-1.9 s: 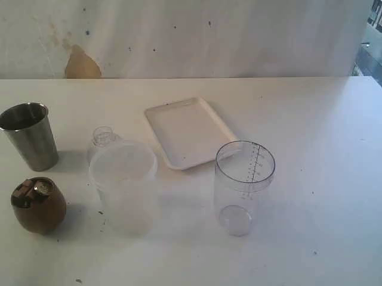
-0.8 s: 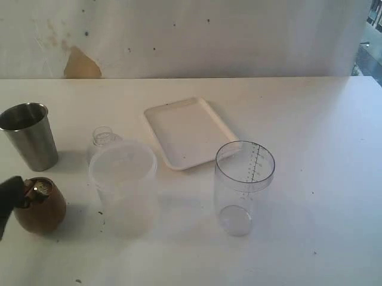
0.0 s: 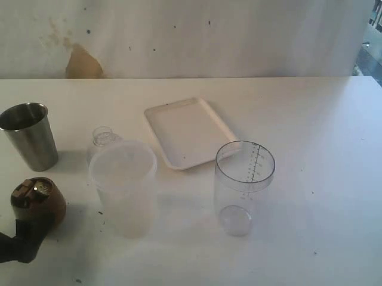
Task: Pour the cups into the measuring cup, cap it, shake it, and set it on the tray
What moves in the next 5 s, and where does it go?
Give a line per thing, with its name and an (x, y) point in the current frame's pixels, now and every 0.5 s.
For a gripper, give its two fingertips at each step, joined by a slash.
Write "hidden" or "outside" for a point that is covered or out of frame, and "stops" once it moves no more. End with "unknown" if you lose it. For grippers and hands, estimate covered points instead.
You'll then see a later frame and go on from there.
brown wooden cup: (39, 205) (39, 205) (39, 205) (40, 205) (37, 194) (31, 177) (73, 135) (147, 78) (166, 59) (171, 50) (176, 41)
small brown blocks: (26, 192) (26, 192) (27, 192) (27, 192) (24, 181) (18, 163) (60, 119) (134, 57) (154, 38) (160, 29) (166, 20)
gold coins: (41, 188) (41, 188) (42, 188) (42, 188) (39, 178) (33, 160) (75, 116) (149, 55) (168, 37) (174, 29) (180, 22)
robot's left gripper: outside/(53, 220) (20, 205)/(69, 214) (32, 199)/(77, 208) (37, 199)/(72, 208) (40, 194)/(77, 203) (44, 191)/(76, 200) (34, 103)/(70, 107) (140, 61)/(173, 71) (206, 73)/(238, 92) (199, 49)/(235, 62) (160, 36)/(202, 50)

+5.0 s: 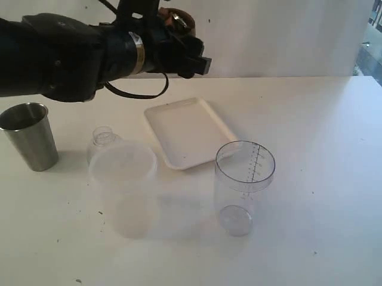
brown wooden cup: (176, 41) (167, 35) (179, 30) (189, 27) (181, 39) (182, 60) (200, 78) (221, 94) (231, 104) (235, 108) (233, 107)
small brown blocks: (166, 20) (158, 13) (169, 8) (176, 6) (168, 20) (173, 42) hidden hidden hidden (236, 222) (230, 212)
gold coins: (180, 22) (172, 15) (183, 10) (192, 5) (184, 21) (190, 46) (210, 72) (234, 99) (245, 115) hidden hidden
robot's left gripper: (160, 36)/(202, 50) (177, 32)/(215, 55) (172, 35)/(209, 51) outside/(240, 11) (176, 34)/(214, 54) (183, 43)/(218, 64) (209, 68)/(228, 107) (242, 77)/(254, 123) (238, 81)/(244, 128) (242, 87)/(244, 134) (246, 86)/(240, 134)

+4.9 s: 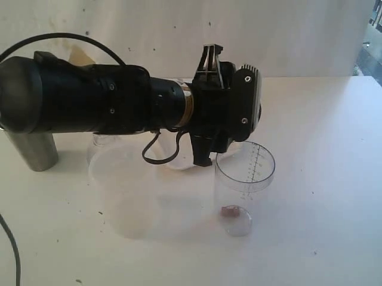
brown wooden cup: (233, 107) (233, 108) (233, 109) (233, 109) (232, 109) (232, 109) (237, 111) (240, 113) (239, 111) (240, 117) (243, 107)
small brown blocks: (230, 212) (230, 212) (230, 212) (231, 212) (234, 215) (236, 217) stops
robot's left gripper: (243, 86)/(239, 134) (245, 86)/(236, 134) (251, 89)/(234, 134) (252, 90)/(231, 133) (252, 95)/(228, 136) (245, 92)/(218, 130) (262, 95)/(227, 130) (261, 96)/(225, 130) (262, 92)/(224, 124) (264, 98)/(224, 124) (268, 88)/(229, 116)

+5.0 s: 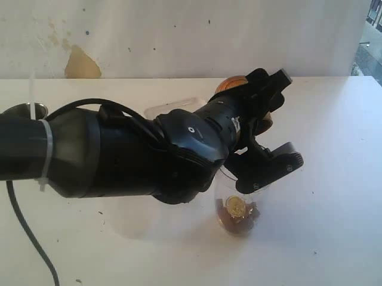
brown wooden cup: (243, 107) (242, 107) (252, 110) (256, 116) (280, 95) hidden hidden hidden hidden (0, 152) (8, 136)
robot's left gripper: (268, 88)/(229, 116) (269, 88)/(229, 115) (276, 89)/(233, 115) (285, 96)/(240, 123) (285, 68)/(272, 135) (190, 21)/(229, 62) outside outside outside outside/(20, 157) outside/(17, 160)

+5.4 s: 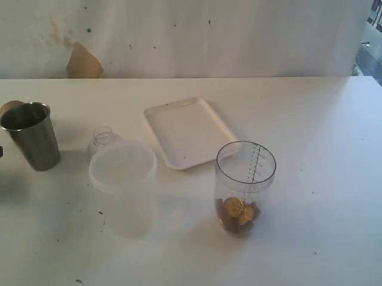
brown wooden cup: (14, 122) (28, 123) (42, 124) (47, 124) stops
robot's left gripper: outside outside outside outside/(16, 120) outside/(44, 162) (9, 144)/(53, 151) (18, 138)/(59, 145) (21, 131)/(62, 138) (23, 134)/(63, 140) (24, 134)/(64, 141) (37, 138)/(64, 145)

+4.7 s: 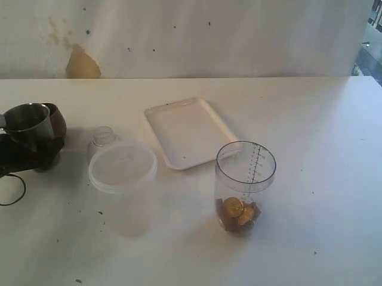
stainless steel cup: (31, 137) (39, 139) (32, 88) (112, 89) (191, 90) (224, 90) (226, 90) (228, 90) (228, 91) (229, 92) (232, 94)
robot's left gripper: (28, 135)/(62, 142) (42, 139)/(68, 147) (37, 89)/(64, 97) (127, 59)/(154, 75) (204, 81)/(231, 102) (221, 88)/(244, 117) (221, 87)/(243, 118) (223, 84)/(241, 120) (224, 83)/(239, 122) (225, 82)/(237, 123) (228, 81)/(238, 123)

